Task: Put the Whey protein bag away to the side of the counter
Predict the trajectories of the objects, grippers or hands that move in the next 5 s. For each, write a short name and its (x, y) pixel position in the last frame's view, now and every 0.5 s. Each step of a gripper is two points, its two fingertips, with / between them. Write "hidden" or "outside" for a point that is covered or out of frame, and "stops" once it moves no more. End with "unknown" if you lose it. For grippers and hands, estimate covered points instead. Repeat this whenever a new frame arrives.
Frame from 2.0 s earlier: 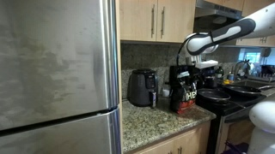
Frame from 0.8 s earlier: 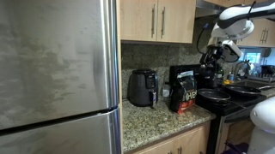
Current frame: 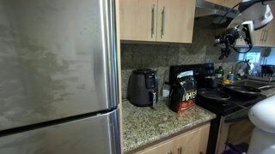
gripper: (220, 60)/(215, 48) (221, 48)/(217, 33) (221, 47)/(217, 33) (214, 53)/(207, 42) (206, 62)/(198, 53) (192, 70)/(184, 63) (190, 71)/(182, 65) (187, 77)/(179, 71) (188, 78)/(180, 73) (185, 80)/(182, 78) (184, 80)/(184, 80)

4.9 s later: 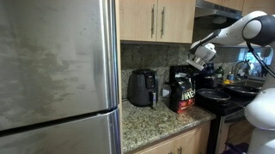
black and red whey protein bag: (183, 94) (180, 93) (190, 83) (195, 81) (189, 88) (176, 93) (158, 93) (146, 94) (139, 103) (129, 99) (126, 99)
gripper: (184, 80)/(184, 80) (183, 77)/(183, 76) (188, 65)/(188, 65) (193, 61)/(193, 61) (182, 66)/(181, 66) (178, 75)/(178, 75) (154, 77)/(154, 77) (143, 75)/(143, 75) (138, 82)/(138, 82) (129, 83)/(129, 83) (127, 84)/(127, 84)

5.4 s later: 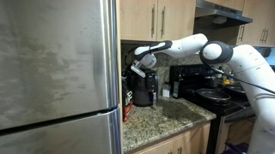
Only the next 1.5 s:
gripper: (121, 82)/(121, 82) (120, 81)/(120, 81) (123, 77)/(119, 75) (138, 79)/(128, 73)

